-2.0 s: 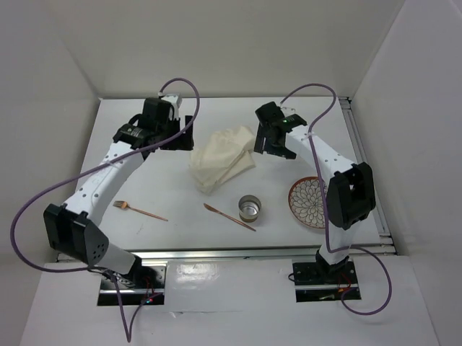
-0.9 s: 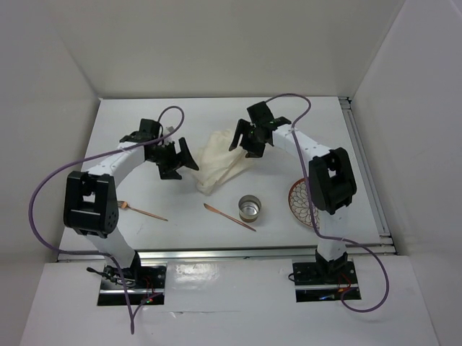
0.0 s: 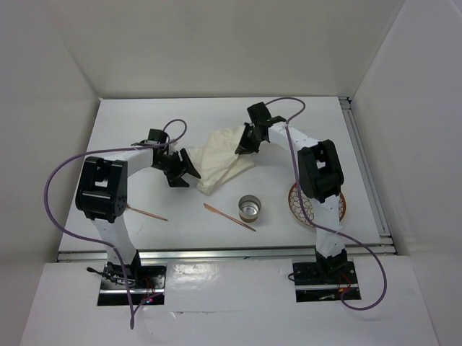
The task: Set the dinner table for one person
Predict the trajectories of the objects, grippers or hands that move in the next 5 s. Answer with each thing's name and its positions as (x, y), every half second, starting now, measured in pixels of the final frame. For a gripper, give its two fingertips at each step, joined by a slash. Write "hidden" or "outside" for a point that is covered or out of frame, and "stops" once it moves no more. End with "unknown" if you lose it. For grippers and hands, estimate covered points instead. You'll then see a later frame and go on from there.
cream cloth placemat: (222, 159) (221, 159) (233, 139) (240, 151) (250, 160) (250, 160) (250, 159) (214, 123) (206, 112) (249, 147) (251, 146)
robot's left gripper: (189, 185)/(200, 177) (199, 182)/(199, 182) (197, 111)/(197, 111) (189, 155)/(198, 149) (193, 165)/(209, 156) (197, 158)/(208, 152) (204, 151)/(204, 151) (167, 107)/(167, 107) (149, 127)/(156, 116) (152, 162)/(154, 159) (175, 164)/(191, 156)
robot's right gripper: (237, 153)/(237, 153) (235, 151)/(235, 151) (226, 98)/(226, 98) (268, 159)/(268, 159) (274, 185)/(274, 185) (275, 184)/(275, 184) (276, 183)/(276, 183) (271, 123)/(272, 123) (275, 140)/(275, 140) (282, 178)/(282, 178) (282, 178)/(283, 178)

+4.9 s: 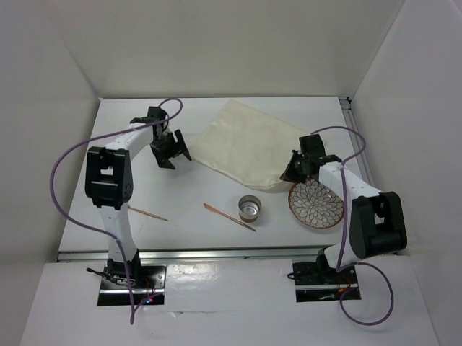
cream cloth placemat: (250, 146) (252, 145) (251, 145) (227, 130) (213, 116) (216, 128) (218, 125) (224, 159) (224, 168) stops
robot's left gripper: (175, 168)/(190, 159) (186, 152)/(201, 147) (192, 148)/(192, 148) (168, 103)/(168, 103) (139, 86)/(139, 86) (137, 75)/(137, 75) (149, 75)/(149, 75) (154, 161)/(165, 149) (161, 147)/(162, 147) (177, 167)/(177, 167) (178, 164)/(178, 164)
robot's right gripper: (282, 178)/(282, 178) (284, 178)/(284, 179) (285, 178)/(286, 178) (283, 144)/(283, 144) (290, 105)/(290, 105) (296, 83)/(296, 83) (284, 73)/(284, 73) (278, 164)/(286, 168) (281, 153)/(291, 157) (277, 169)/(277, 169) (276, 170)/(276, 170)

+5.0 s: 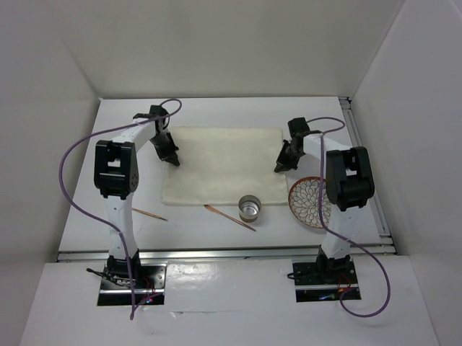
metal cup: (250, 208) (250, 208) (250, 208) (250, 208) (250, 207) (250, 148) (265, 131) stops
robot's left gripper: (178, 164)/(178, 164) (176, 159)/(176, 159) (159, 132)/(164, 129) (165, 150)/(179, 145) (167, 151)/(180, 148) (167, 147)/(180, 144) (167, 152)/(181, 149) (168, 155)/(181, 152) (214, 175)/(230, 176) (273, 211)/(289, 211) (285, 206)/(300, 205)
robot's right gripper: (276, 170)/(276, 170) (275, 161)/(275, 161) (258, 165)/(278, 170) (247, 194)/(269, 196) (258, 204)/(264, 205) (262, 144)/(262, 144) (275, 129)/(275, 129) (269, 127)/(284, 133) (282, 116)/(305, 126) (326, 131)/(350, 147) (330, 132)/(354, 149)

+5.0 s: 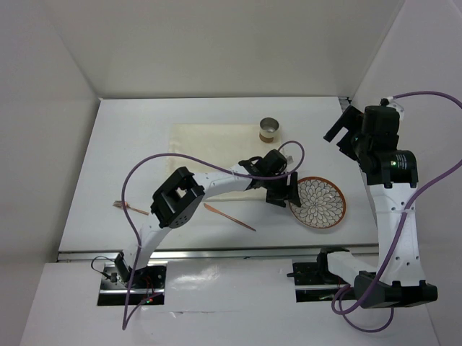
flower-patterned plate: (317, 203) (322, 207) (301, 194) (237, 146) (224, 153) (222, 154) stops
copper fork: (140, 211) (140, 211) (140, 211) (140, 211) (140, 211) (140, 211) (140, 211) (140, 211) (140, 211) (140, 210) (143, 169)
robot's left gripper: (285, 206)/(300, 205) (296, 202)/(298, 202) (291, 192)/(293, 192) (210, 146)/(211, 145) (200, 157)/(202, 156) (197, 156)/(205, 152) (181, 149)/(199, 143) (137, 210)/(151, 198) (140, 216)/(149, 204) (145, 214)/(146, 212) (143, 169)/(143, 169)
robot's right gripper: (330, 133)/(354, 149) (326, 134)/(350, 151) (331, 114)/(356, 130) (329, 116)/(354, 131) (326, 121)/(351, 135) (323, 122)/(348, 136) (318, 123)/(342, 137) (309, 132)/(333, 145) (307, 134)/(330, 146) stops

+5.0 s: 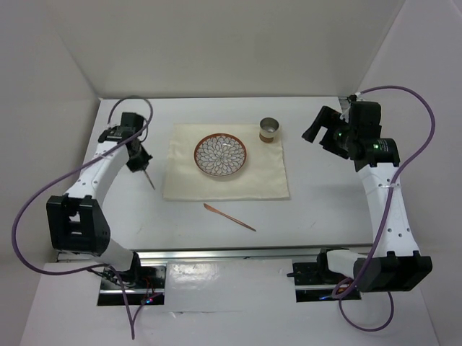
copper fork: (143, 168) (182, 164) stops
copper knife: (230, 217) (230, 217) (230, 217) (230, 217) (230, 217) (233, 198) (240, 174) (266, 163) stops
robot's left gripper: (143, 168)/(143, 168) (182, 165)/(182, 165) (183, 165)/(183, 165) (178, 165)/(187, 165) (172, 142)/(183, 140) (169, 143)/(178, 141) (160, 136)/(169, 133) (160, 136)/(169, 134) (160, 140)/(169, 138) (162, 140)/(171, 138) (161, 136)/(170, 133)
robot's right gripper: (304, 135)/(327, 146) (273, 152)/(295, 156) (245, 211)/(265, 201) (231, 217)/(245, 206) (228, 222)/(236, 213) (229, 220)/(230, 219) (243, 171)/(244, 170) (266, 163)/(267, 163) (265, 166)/(266, 166) (259, 151)/(282, 153) (310, 144)/(333, 156)

